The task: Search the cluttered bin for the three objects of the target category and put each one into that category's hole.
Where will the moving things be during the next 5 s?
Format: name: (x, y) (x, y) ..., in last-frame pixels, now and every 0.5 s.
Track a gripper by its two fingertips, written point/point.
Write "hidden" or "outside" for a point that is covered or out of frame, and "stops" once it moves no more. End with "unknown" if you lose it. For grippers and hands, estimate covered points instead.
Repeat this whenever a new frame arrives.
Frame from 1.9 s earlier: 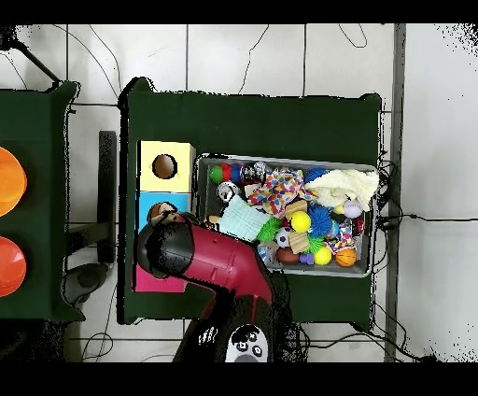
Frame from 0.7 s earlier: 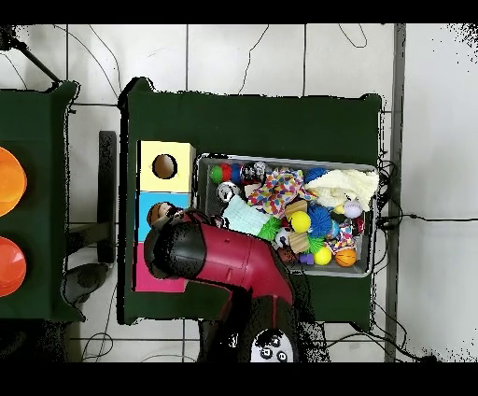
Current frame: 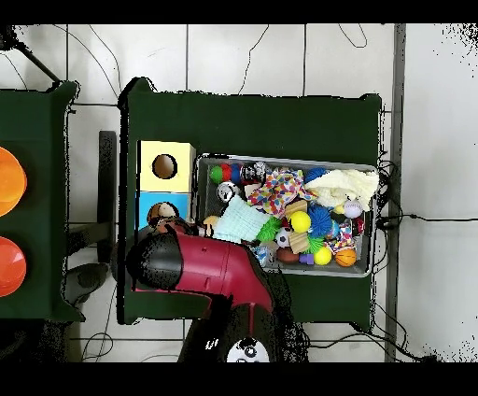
gripper: (190, 222)/(190, 222) (178, 241)/(178, 241) (164, 261)/(164, 261) (156, 267)/(156, 267) (157, 268)/(157, 268) (159, 273)/(159, 273) (157, 275)/(157, 275) (164, 264)/(164, 264) (169, 258)/(169, 258) stops

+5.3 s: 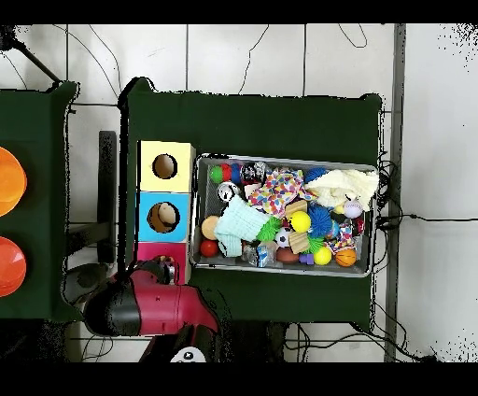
gripper: (169, 257)/(169, 257) (169, 260)/(169, 260) (173, 264)/(173, 264) (173, 265)/(173, 265) (173, 266)/(173, 266) (163, 265)/(174, 265) (163, 265)/(174, 265) (162, 265)/(174, 265) (160, 267)/(174, 267) (155, 283)/(171, 284) (153, 284)/(169, 285)

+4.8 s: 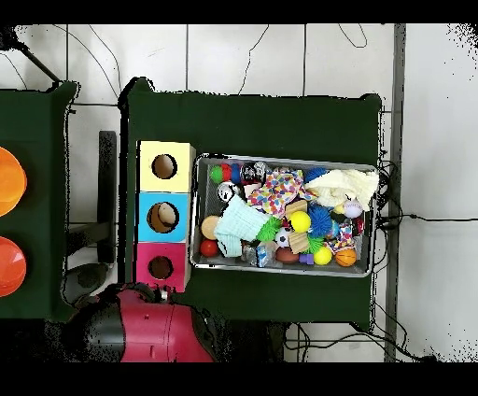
gripper: (153, 284)/(169, 285) (154, 284)/(170, 284) (168, 277)/(184, 279) (181, 265)/(197, 268) (183, 253)/(199, 255) (179, 249)/(195, 252) (181, 242)/(197, 244) stops

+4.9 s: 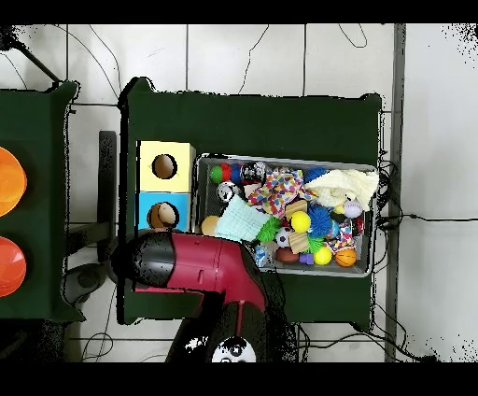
gripper: (182, 241)/(198, 244) (181, 242)/(197, 244) (186, 241)/(202, 244) (199, 235)/(215, 239) (204, 233)/(220, 237) (218, 233)/(233, 237) (229, 227)/(244, 230) (233, 224)/(248, 227) (229, 223)/(244, 226) (232, 221)/(246, 223) (228, 216)/(243, 217)

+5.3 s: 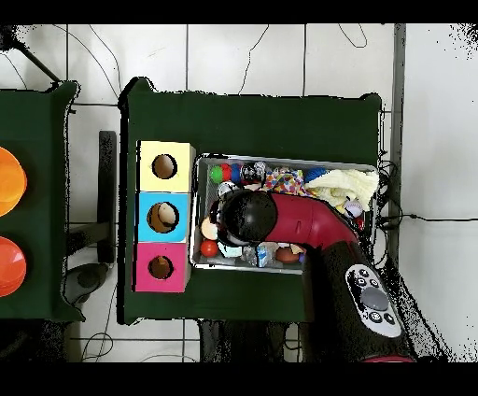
polka dot cloth: (279, 192) (279, 192) (279, 192) (279, 192) (279, 192) (280, 192) (282, 191) (285, 190) (288, 188) (291, 186) (292, 186)
wooden cylinder: (213, 227) (213, 227) hidden hidden hidden (213, 227) (213, 227) (213, 226) (213, 216) (213, 210) (213, 210)
green spiky ball: hidden hidden hidden hidden (268, 229) hidden hidden hidden hidden (279, 230) (279, 230)
gripper: (226, 213)/(241, 214) (220, 214)/(235, 215) (203, 208)/(217, 207) (204, 198)/(218, 197) (206, 196)/(220, 195) (210, 206)/(223, 206) (219, 204)/(232, 204) (225, 203)/(238, 204) (248, 204)/(261, 205) (266, 204)/(279, 205) (274, 209)/(287, 210)

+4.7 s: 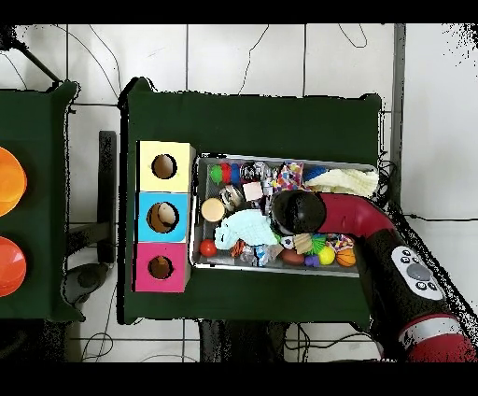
light blue cloth: (244, 229) (245, 230) (245, 230) (244, 230) (242, 232) (239, 235) (239, 237) (240, 239) stops
gripper: (269, 204)/(282, 205) (274, 209)/(288, 210) (275, 208)/(289, 208) (278, 209)/(291, 208) (262, 209)/(275, 206) (228, 208)/(241, 203) (228, 210)/(241, 207) (233, 214)/(246, 212) (243, 209)/(256, 208) (245, 210)/(258, 210) (249, 214)/(263, 214)

